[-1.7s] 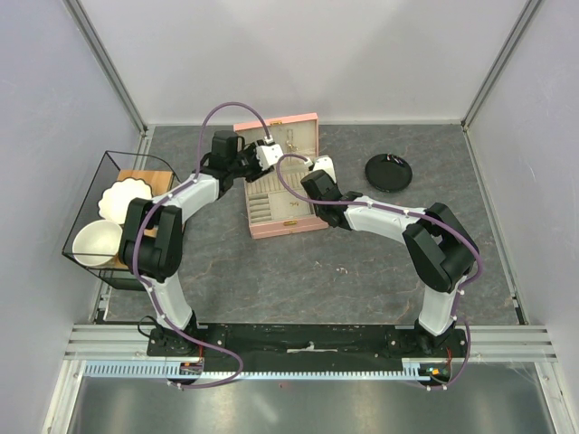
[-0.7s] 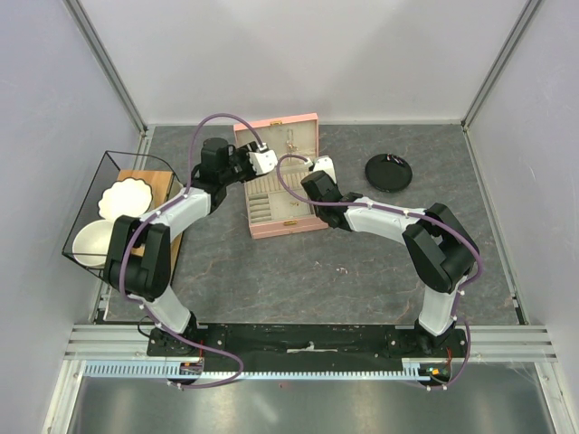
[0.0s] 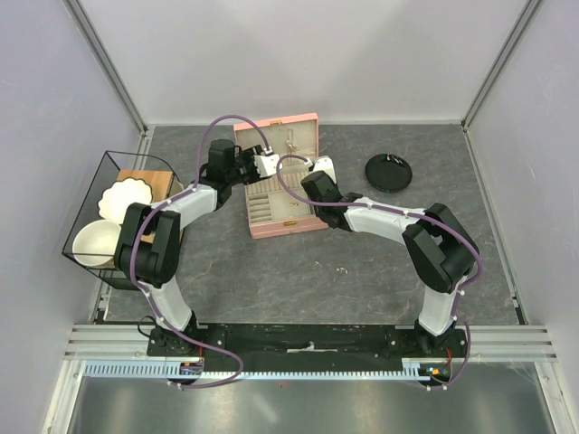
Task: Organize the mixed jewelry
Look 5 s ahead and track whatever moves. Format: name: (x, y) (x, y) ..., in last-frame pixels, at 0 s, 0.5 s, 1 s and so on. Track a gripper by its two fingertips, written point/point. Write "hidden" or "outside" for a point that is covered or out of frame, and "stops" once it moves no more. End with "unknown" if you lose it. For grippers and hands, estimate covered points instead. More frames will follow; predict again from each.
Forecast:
robot's left gripper: (259, 154)/(265, 167) (264, 154)/(268, 166) (267, 158)/(269, 162) (268, 162)/(268, 162) (269, 165)/(269, 165) stops
robot's right gripper: (325, 204)/(325, 204) (325, 204)/(325, 204) (325, 204)/(325, 204) (325, 204)/(325, 204) (324, 204)/(325, 204) (317, 204)/(327, 202) (305, 176)/(315, 173) (303, 164)/(313, 163) (292, 155)/(303, 154) (288, 152)/(298, 151) (287, 152)/(295, 151)

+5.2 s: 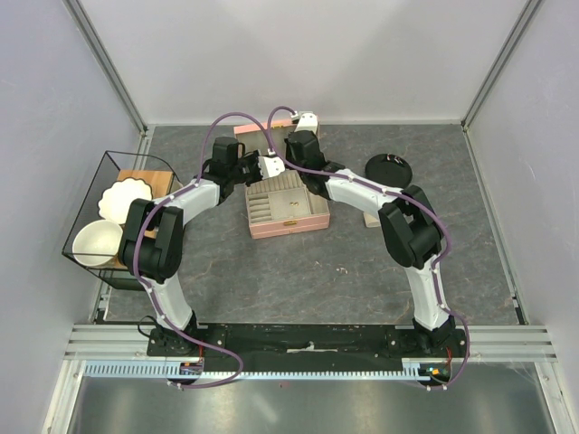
robot's left gripper: (270, 166)/(270, 166) (270, 167)/(270, 167) (270, 167)/(270, 167) (271, 166)/(271, 166) (271, 166)/(271, 166) (271, 167)/(271, 167) (271, 165)/(271, 165) (271, 165)/(271, 165) (272, 164)/(272, 164) (274, 159)/(276, 165) (270, 147)/(276, 160)
robot's right gripper: (290, 151)/(291, 151) (289, 150)/(289, 150) (285, 151)/(285, 151) (281, 147)/(281, 147) (280, 146)/(280, 146) (285, 152)/(285, 152) (292, 152)/(296, 152) (291, 152)/(301, 153) (290, 149)/(302, 149) (295, 153)/(307, 153) (300, 154)/(312, 154)

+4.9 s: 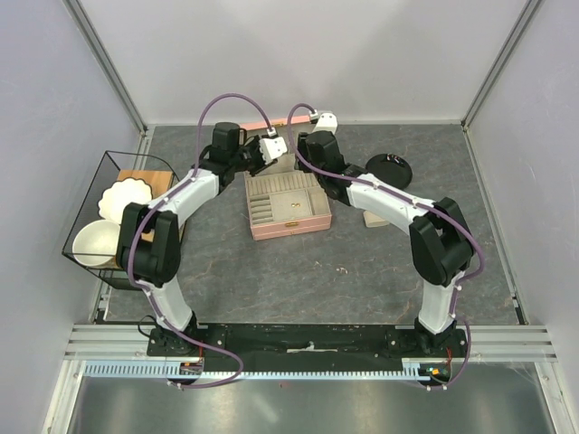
robot's left gripper: (273, 152)/(276, 161) (261, 153)/(273, 172) (253, 192)/(266, 210) (252, 209)/(263, 228) (254, 215)/(264, 235) (254, 219)/(263, 239) stops
robot's right gripper: (297, 154)/(310, 154) (309, 170)/(322, 168) (325, 223)/(336, 220) (350, 254)/(356, 251) (343, 269)/(351, 262) (340, 270)/(346, 264) (341, 271)/(346, 265) (340, 269)/(344, 264) (340, 265)/(344, 259) (342, 268)/(346, 262) (342, 271)/(346, 265)

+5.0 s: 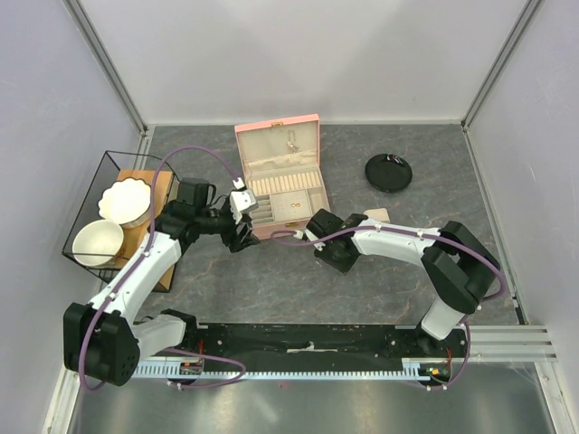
robot's left gripper: (251, 220)/(259, 240) (248, 218)/(256, 238) (248, 218)/(256, 237) (247, 217)/(255, 237) (247, 218)/(255, 237) (244, 216)/(253, 234) (234, 200)/(247, 215) (221, 189)/(237, 199) (216, 188)/(233, 196) (214, 184)/(229, 190) (236, 198)/(252, 205)
robot's right gripper: (343, 271)/(347, 266) (344, 272)/(347, 267) (344, 269)/(347, 264) (340, 268)/(343, 263) (341, 267)/(341, 266) (341, 265)/(341, 265) (329, 237)/(329, 237) (317, 200)/(317, 200) (307, 181)/(307, 181) (311, 180)/(311, 180) (326, 170)/(326, 170)

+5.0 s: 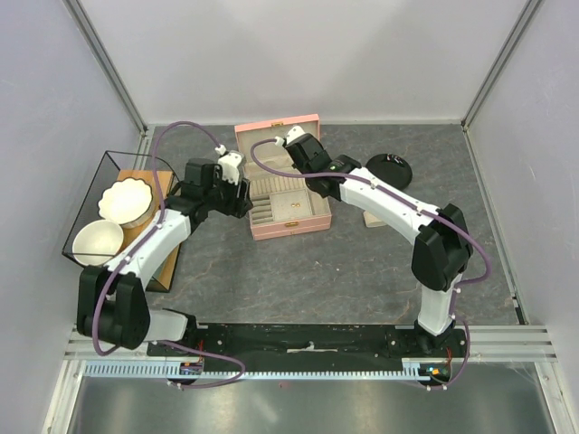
pink jewelry box: (282, 177) (282, 177) (282, 177) (282, 177) (282, 177) (284, 179) (285, 184) (287, 188) stops
robot's left gripper: (236, 198)/(252, 205) (238, 207)/(254, 213) (241, 211)/(255, 216) (250, 214)/(254, 216) (251, 215)/(255, 217) (251, 215)/(255, 217) (249, 221)/(253, 223) (248, 223)/(252, 226) (246, 224)/(253, 229) (244, 222)/(253, 229) (235, 210)/(249, 217)
robot's right gripper: (326, 170)/(326, 170) (328, 174)/(328, 174) (330, 177)/(330, 177) (330, 182)/(330, 182) (324, 184)/(324, 184) (326, 187)/(326, 187) (326, 189)/(326, 189) (320, 205)/(320, 205) (315, 207)/(315, 207) (311, 207)/(311, 207) (308, 211)/(308, 211)

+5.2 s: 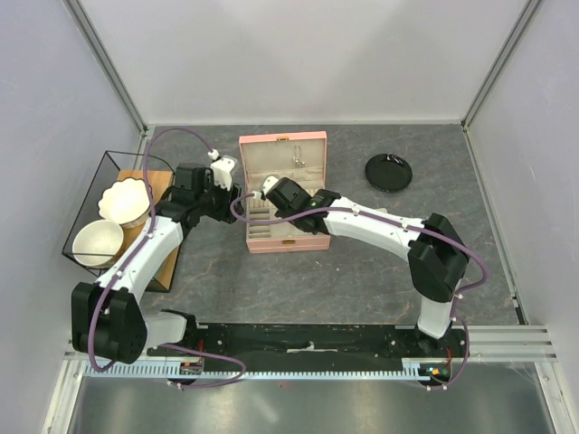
robot's left gripper: (229, 204)/(243, 210) (226, 198)/(240, 204) (225, 196)/(239, 202) (225, 196)/(240, 202) (224, 196)/(238, 201) (223, 194)/(237, 199) (219, 193)/(233, 198) (217, 191)/(232, 195) (216, 188)/(231, 191) (215, 186)/(230, 189) (214, 182)/(228, 185)

